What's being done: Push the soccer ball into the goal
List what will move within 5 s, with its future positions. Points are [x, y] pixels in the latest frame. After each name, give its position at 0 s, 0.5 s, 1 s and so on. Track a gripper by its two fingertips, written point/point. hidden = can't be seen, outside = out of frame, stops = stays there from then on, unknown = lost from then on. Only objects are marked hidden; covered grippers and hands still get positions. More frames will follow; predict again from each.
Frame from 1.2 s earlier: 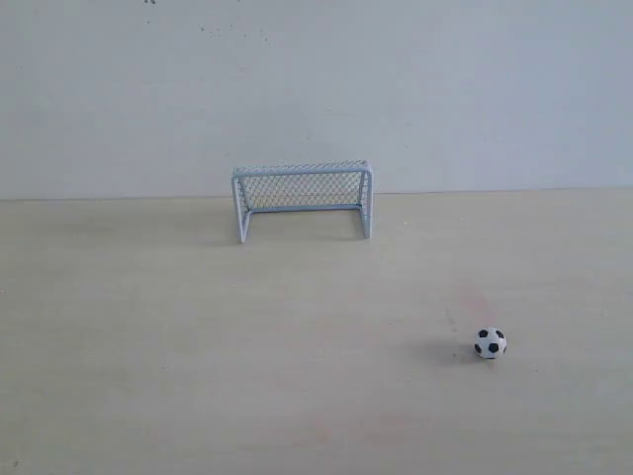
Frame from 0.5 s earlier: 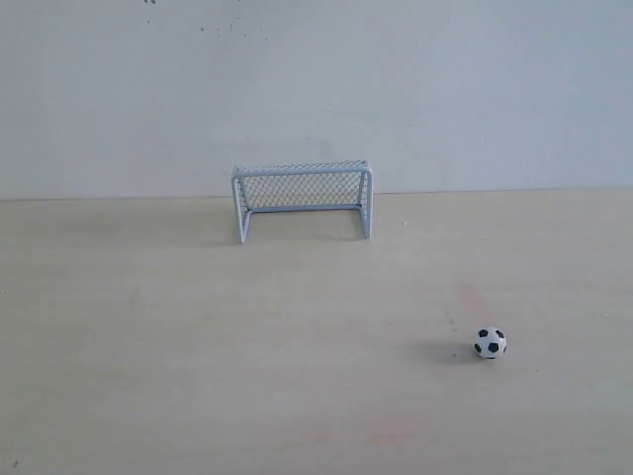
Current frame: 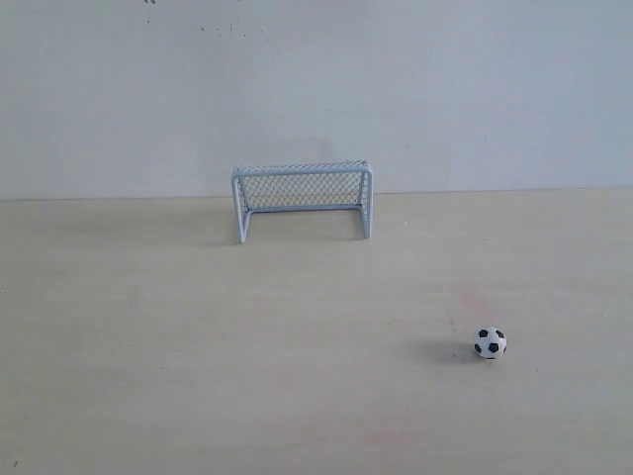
small black and white soccer ball: [491, 342] [491, 342] [491, 342] [491, 342] [491, 342] [491, 342] [415, 289] [284, 220] [256, 236] [255, 239] [255, 243]
robot's right gripper: outside outside [544, 322]/[544, 322] [527, 345]/[527, 345] [526, 349]/[526, 349] [525, 356]/[524, 356] [437, 260]/[437, 260] [455, 247]/[455, 247] [514, 364]/[514, 364] [523, 385]/[523, 385] [525, 339]/[525, 339]

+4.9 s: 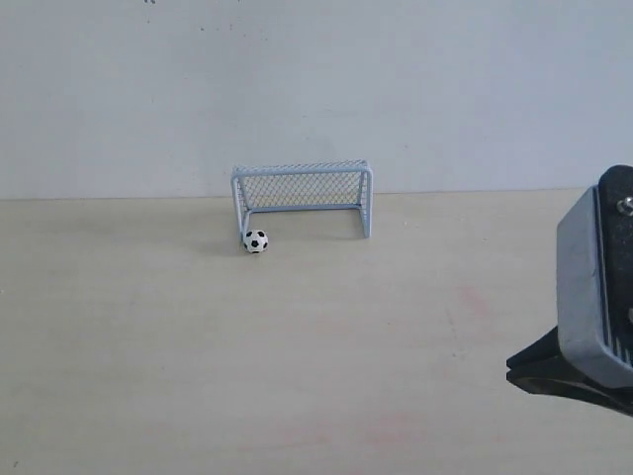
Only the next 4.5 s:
small black and white soccer ball: [256, 241] [249, 245] [239, 248] [229, 252] [216, 255] [195, 268] [176, 282] [152, 297] [122, 322] [95, 347]
robot's right gripper: [521, 376]/[521, 375] outside outside outside outside outside stops

